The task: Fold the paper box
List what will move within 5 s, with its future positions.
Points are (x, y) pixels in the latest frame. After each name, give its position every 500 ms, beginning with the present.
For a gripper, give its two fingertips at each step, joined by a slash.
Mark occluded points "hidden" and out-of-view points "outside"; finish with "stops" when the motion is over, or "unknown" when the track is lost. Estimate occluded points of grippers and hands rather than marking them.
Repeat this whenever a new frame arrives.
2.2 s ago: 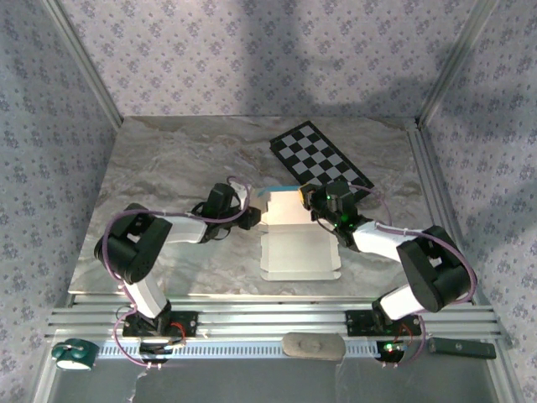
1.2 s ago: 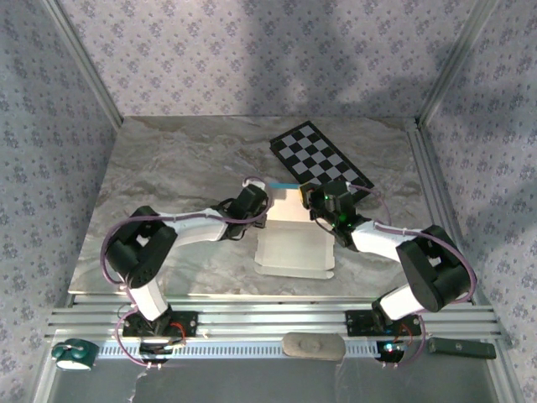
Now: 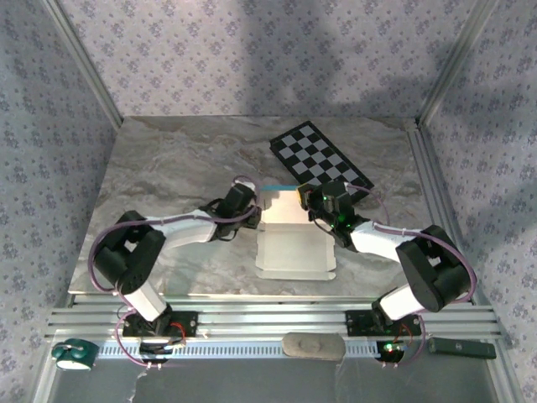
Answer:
blue and white paper box: (295, 232) (296, 232) (297, 231) (298, 230) (301, 229) (307, 217) (312, 210) stops
robot's left gripper: (249, 212)/(257, 213) (251, 210)/(258, 212) (255, 213)/(256, 213) (257, 212)/(257, 212) (255, 215)/(272, 219) (226, 197)/(232, 196) (256, 195)/(262, 195) (267, 203)/(272, 206) (268, 198)/(275, 202) (271, 197)/(277, 201) (273, 197)/(279, 201)
robot's right gripper: (298, 189)/(298, 189) (298, 189)/(298, 189) (298, 188)/(298, 188) (299, 187)/(299, 188) (299, 187)/(299, 187) (311, 178)/(311, 178) (308, 168)/(308, 168) stops

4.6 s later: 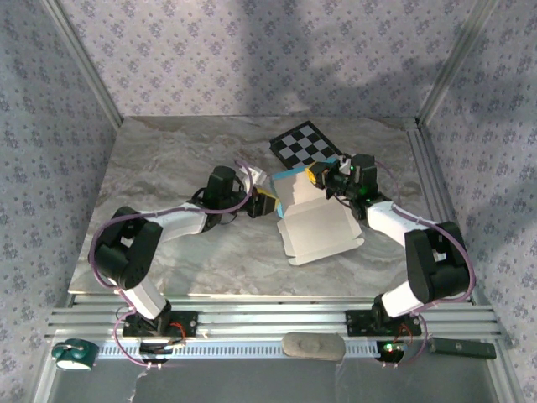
blue and white paper box: (316, 212) (315, 211) (312, 214) (307, 223) (302, 227) (296, 232) (293, 234) (280, 244) (268, 252) (269, 239) (270, 226)
robot's left gripper: (273, 198)/(278, 202) (273, 196)/(280, 200) (270, 196)/(277, 200) (268, 202)/(275, 206) (257, 206)/(266, 210) (260, 207)/(268, 211) (262, 209)/(269, 212) (243, 206)/(248, 208) (244, 209)/(250, 211) (232, 203)/(243, 205) (208, 194)/(215, 194)
robot's right gripper: (306, 169)/(306, 169) (305, 169)/(305, 169) (303, 176)/(303, 177) (299, 190)/(299, 191) (292, 198)/(292, 198) (293, 200)/(293, 201) (294, 208)/(294, 209) (278, 206)/(278, 206) (280, 210)/(280, 210) (273, 189)/(273, 190) (274, 185)/(274, 186)

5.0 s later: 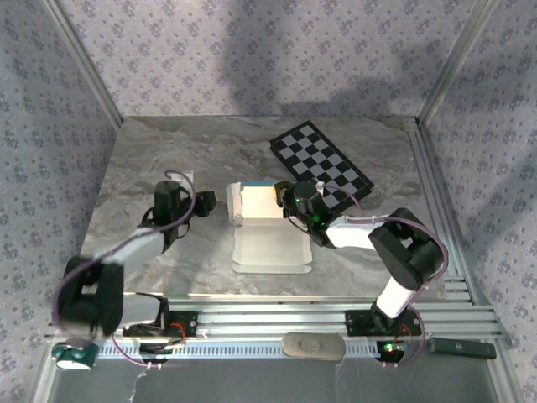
robot's left gripper: (208, 195)/(215, 194) (225, 202)/(231, 202) (232, 205)/(239, 205) (235, 202)/(243, 203) (236, 202)/(245, 204) (236, 201)/(244, 203) stops

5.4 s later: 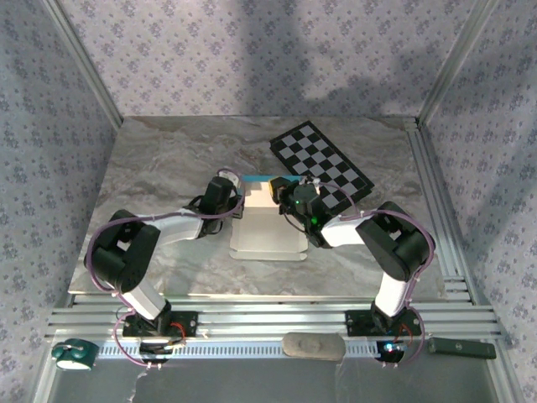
robot's left gripper: (239, 199)/(239, 199) (235, 197)/(235, 198) (233, 201)/(233, 201) (231, 201)/(232, 201) (225, 197)/(238, 199) (223, 201)/(234, 203) (224, 201)/(233, 203) (228, 200)/(235, 202) (232, 198)/(235, 199) (236, 197)/(236, 197) (235, 196)/(235, 196)

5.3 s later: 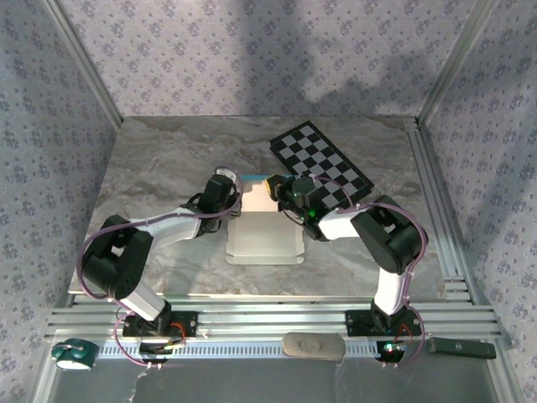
blue and white paper box: (266, 219) (265, 220) (266, 218) (263, 218) (260, 220) (252, 213) (251, 213) (251, 214) (252, 215) (245, 200) (239, 185)
robot's left gripper: (233, 196)/(237, 197) (234, 204)/(234, 204) (235, 201)/(235, 201) (231, 202)/(231, 202) (229, 203)/(229, 203) (214, 199)/(214, 199) (213, 199)/(214, 199) (216, 198)/(216, 198) (217, 199)/(217, 199) (216, 199)/(216, 199) (195, 179)/(195, 179)
robot's right gripper: (266, 180)/(266, 180) (265, 180)/(265, 180) (266, 179)/(266, 179) (263, 181)/(263, 181) (261, 182)/(262, 184) (290, 162)/(295, 171) (286, 169)/(293, 180) (278, 169)/(285, 179) (276, 176)/(279, 179) (279, 177)/(287, 188) (317, 185)/(321, 192)

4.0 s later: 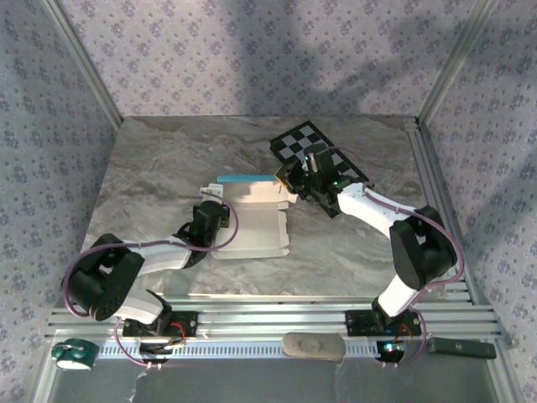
blue and white paper box: (252, 215) (245, 200) (239, 185) (240, 181) (244, 181) (248, 180) (247, 179) (247, 180) (250, 191) (257, 202) (263, 202)
robot's left gripper: (217, 199)/(217, 199) (215, 199)/(216, 199) (195, 179)/(195, 179) (207, 183)/(207, 183) (210, 183)/(210, 183) (210, 183)/(210, 183) (210, 183)/(211, 182) (210, 183)/(211, 183) (211, 186)/(211, 186) (225, 187)/(225, 187) (237, 184)/(237, 184)
robot's right gripper: (276, 176)/(279, 179) (280, 177)/(288, 188) (316, 186)/(321, 192) (292, 165)/(295, 174) (280, 162)/(283, 170) (276, 160)/(279, 168) (271, 160)/(274, 167) (272, 168)/(272, 168) (287, 170)/(294, 175) (314, 157)/(320, 159) (301, 167)/(305, 166)

